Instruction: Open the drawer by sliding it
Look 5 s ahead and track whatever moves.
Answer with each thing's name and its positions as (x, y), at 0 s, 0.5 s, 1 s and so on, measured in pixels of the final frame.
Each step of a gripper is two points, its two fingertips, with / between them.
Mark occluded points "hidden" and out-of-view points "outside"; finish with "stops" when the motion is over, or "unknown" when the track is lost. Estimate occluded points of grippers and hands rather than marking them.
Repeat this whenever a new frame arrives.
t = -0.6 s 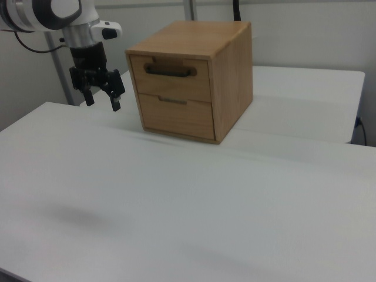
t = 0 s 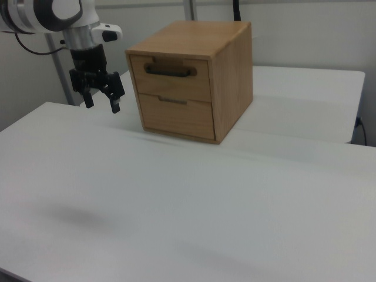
gripper: (117, 112)/(93, 108) (118, 115)/(95, 109) (117, 117)/(105, 107) (124, 102)/(125, 83) (137, 91)/(143, 68) (147, 88)/(154, 63) (155, 90)/(160, 67) (161, 83)/(164, 64) (164, 76)/(164, 71) (163, 76)/(164, 71) (159, 79)/(160, 75)

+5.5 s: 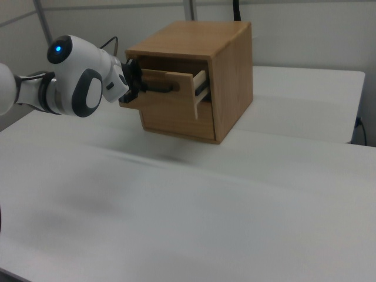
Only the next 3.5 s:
wooden drawer with black handle: (163, 88) (160, 90) (157, 93) stops
gripper: (145, 90)/(146, 85) (137, 96)/(138, 92) (135, 98)/(137, 89) (125, 94)/(132, 69) (111, 101)/(114, 78) (101, 118)/(87, 107) (105, 119)/(78, 121) (109, 115)/(82, 116)

